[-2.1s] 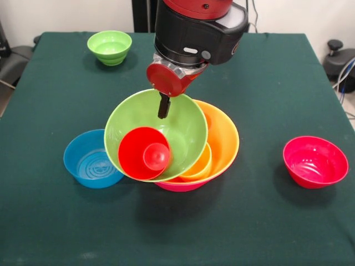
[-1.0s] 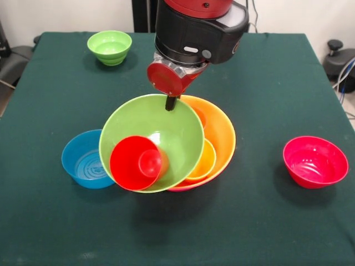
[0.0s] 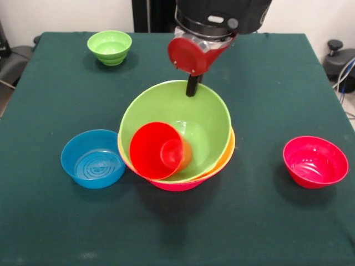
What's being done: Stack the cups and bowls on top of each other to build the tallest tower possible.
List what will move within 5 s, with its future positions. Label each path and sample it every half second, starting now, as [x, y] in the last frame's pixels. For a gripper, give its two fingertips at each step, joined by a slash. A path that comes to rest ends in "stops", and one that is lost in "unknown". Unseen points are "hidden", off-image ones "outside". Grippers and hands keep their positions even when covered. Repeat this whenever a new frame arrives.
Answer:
large green bowl: [175, 132] [175, 123] [160, 124] [142, 125] [146, 123] [156, 123] [171, 124] [174, 121] [171, 117] [171, 120] [173, 124]
red cup: [160, 151] [160, 141] [144, 141] [126, 140] [130, 137] [141, 139] [157, 140] [161, 137] [157, 131] [156, 133] [158, 137]
robot gripper: [190, 95]/[193, 93] [192, 88]/[195, 85] [179, 90]/[181, 88] [163, 93]/[166, 91] [165, 91]/[168, 89] [174, 91]/[177, 89] [187, 92]/[190, 90] [190, 89]/[193, 87] [187, 87]/[190, 85] [187, 90]/[190, 88] [189, 95]/[192, 93]

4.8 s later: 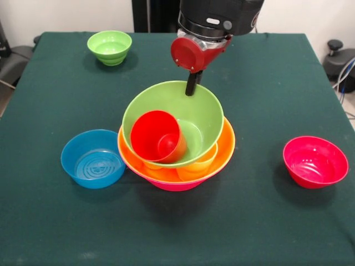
large green bowl: [172, 124] [174, 124] [184, 124] [197, 130] [198, 136] [183, 132] [174, 120] [153, 114] [152, 114] [151, 118] [149, 134]
red cup: [158, 137] [158, 136] [166, 135] [197, 137] [197, 143] [180, 136] [173, 126] [148, 118] [147, 118] [146, 123] [142, 145]
yellow cup: [196, 155] [196, 155] [197, 156] [196, 157] [186, 159] stops
yellow cup: [153, 144] [153, 144] [153, 144] [151, 143] [148, 143] [145, 141] [146, 141] [151, 144] [151, 144] [151, 144] hidden
robot gripper: [189, 95]/[192, 93] [190, 95]/[192, 93] [200, 96]/[203, 94] [211, 102]/[214, 100] [208, 109]/[211, 106] [194, 104]/[196, 102] [184, 92]/[187, 90] [171, 86]/[174, 84] [171, 86]/[174, 84] [170, 87]/[175, 84] [165, 89]/[181, 82]

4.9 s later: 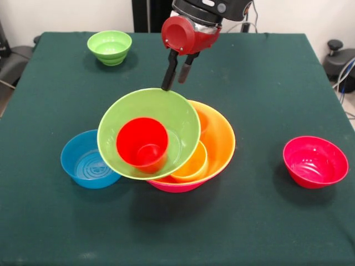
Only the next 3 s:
robot gripper: [165, 89]/[181, 82] [166, 89]/[181, 81] [171, 79]/[187, 71] [148, 47]/[167, 38] [49, 19]/[71, 8] [2, 29]/[23, 16] [31, 44]/[48, 30]

